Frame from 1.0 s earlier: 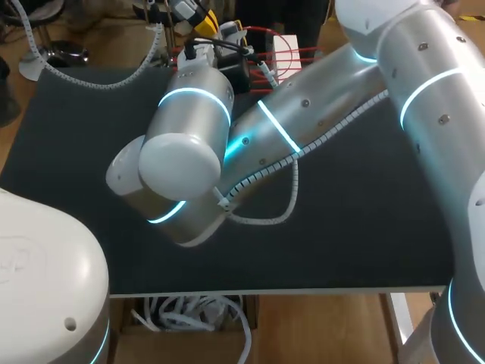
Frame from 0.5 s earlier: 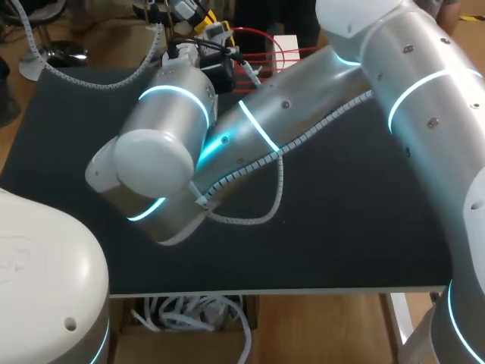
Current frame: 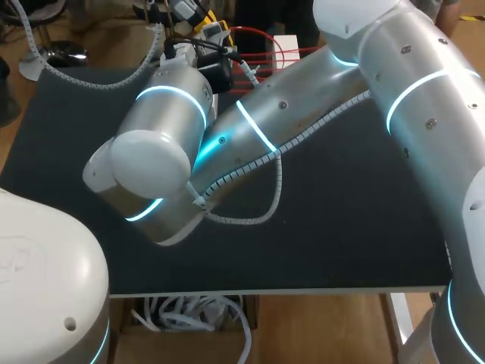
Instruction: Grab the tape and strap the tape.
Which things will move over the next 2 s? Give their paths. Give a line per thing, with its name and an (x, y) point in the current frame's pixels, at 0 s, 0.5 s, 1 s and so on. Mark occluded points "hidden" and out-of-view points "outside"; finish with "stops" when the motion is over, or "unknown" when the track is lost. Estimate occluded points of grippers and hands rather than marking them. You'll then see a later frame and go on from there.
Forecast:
red cable tie: (254, 43) (255, 35) (223, 51) (168, 84) (112, 117)
robot's left gripper: (215, 32) (215, 31) (181, 47) (97, 82) (59, 90)
robot's right gripper: (224, 30) (234, 37) (254, 41) stops

